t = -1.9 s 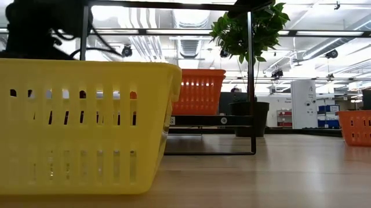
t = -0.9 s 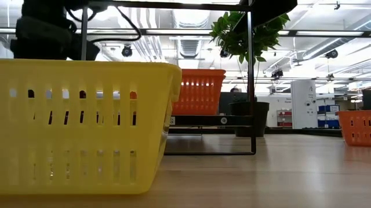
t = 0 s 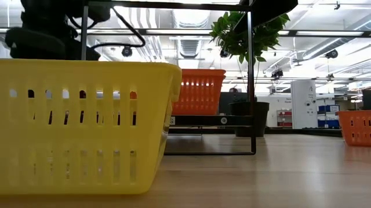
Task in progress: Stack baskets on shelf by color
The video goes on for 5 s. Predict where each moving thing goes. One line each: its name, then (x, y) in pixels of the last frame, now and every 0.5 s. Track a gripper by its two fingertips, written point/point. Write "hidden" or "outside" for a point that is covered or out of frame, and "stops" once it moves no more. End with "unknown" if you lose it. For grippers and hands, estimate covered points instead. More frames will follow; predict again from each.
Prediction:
black plastic basket: hidden (70, 72) (122, 57) (149, 59) (170, 65) (180, 70) (176, 76) (172, 82) hidden hidden hidden
robot's left gripper: (32, 107)/(32, 107) (74, 59)/(74, 59) (121, 47)/(121, 47) (159, 43)/(159, 43) (171, 50)/(171, 50) (171, 70)/(171, 70) (166, 74)/(166, 74) (166, 75)/(166, 75) (168, 72)/(168, 72) (169, 29)/(169, 28) outside
robot's right gripper: (234, 31)/(234, 31) (240, 36)/(240, 36) (253, 30)/(253, 30) (255, 27)/(255, 27) (255, 28)/(255, 28) (255, 28)/(255, 28) (256, 30)/(256, 30) (256, 30)/(256, 30) (256, 30)/(256, 30) (255, 32)/(255, 32) (246, 20)/(246, 20)

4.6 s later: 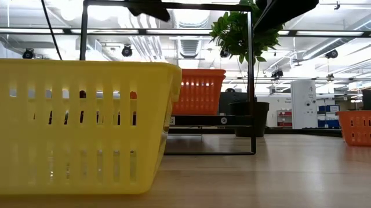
yellow plastic basket: (80, 126) (80, 126) (80, 126) (80, 126) (80, 126) (80, 126) (79, 114) (78, 95) (80, 49) hidden hidden
robot's left gripper: (165, 17)/(165, 16) outside outside outside outside outside outside outside outside outside outside
robot's right gripper: (255, 31)/(255, 31) (244, 15)/(243, 15) outside outside outside outside outside/(74, 33) (38, 129)/(75, 123) outside outside outside

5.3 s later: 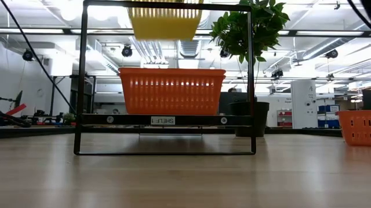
yellow plastic basket: (165, 13) (155, 49) (170, 72) (170, 76) (171, 80) (172, 84) hidden hidden hidden hidden hidden
robot's right gripper: outside (167, 41)/(167, 41) (179, 63)/(179, 63) (179, 67)/(179, 67) (180, 75)/(180, 75) (180, 76)/(180, 76) (180, 74)/(180, 74) (179, 40)/(178, 43) (219, 35)/(219, 37) (280, 58)/(282, 58) (310, 88)/(320, 82)

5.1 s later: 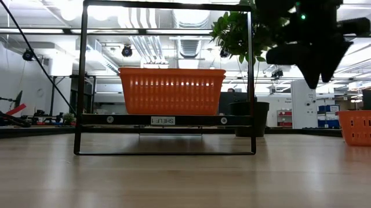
orange plastic basket: (364, 128) (364, 128) (363, 128) (345, 124) (312, 99) (248, 49) (200, 25) (174, 24) (173, 32) (172, 41) (172, 47)
robot's right gripper: (314, 90)/(326, 85) (328, 110)/(343, 105) (328, 131)/(343, 127) (330, 130)/(331, 130) (312, 103)/(312, 103) (253, 42)/(253, 42) (207, 17)/(207, 17) (183, 17)/(183, 17) (185, 38)/(185, 38) (185, 40)/(185, 40) (182, 40)/(182, 40)

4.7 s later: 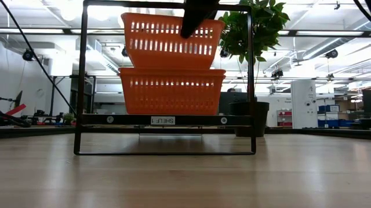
orange plastic basket: (172, 44) (172, 50) (172, 55) (172, 60) (172, 66) (173, 87) stops
robot's right gripper: (184, 40)/(184, 40) (182, 40)/(182, 40) (183, 45)/(183, 47) (181, 35)/(181, 39) (175, 31)/(175, 31) (177, 39)/(177, 39) (205, 21)/(205, 21) (231, 9)/(231, 9) outside outside outside

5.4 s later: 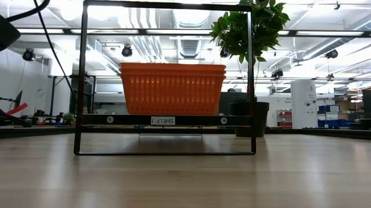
black plastic basket: hidden hidden hidden (3, 52) (42, 56) (118, 53) (166, 61) (167, 79) hidden hidden hidden
robot's left gripper: outside outside outside outside (42, 36)/(42, 36) (118, 41)/(118, 41) (164, 55)/(164, 55) (167, 74)/(167, 74) (167, 74)/(168, 75) (174, 70)/(176, 71) (180, 67)/(182, 67)

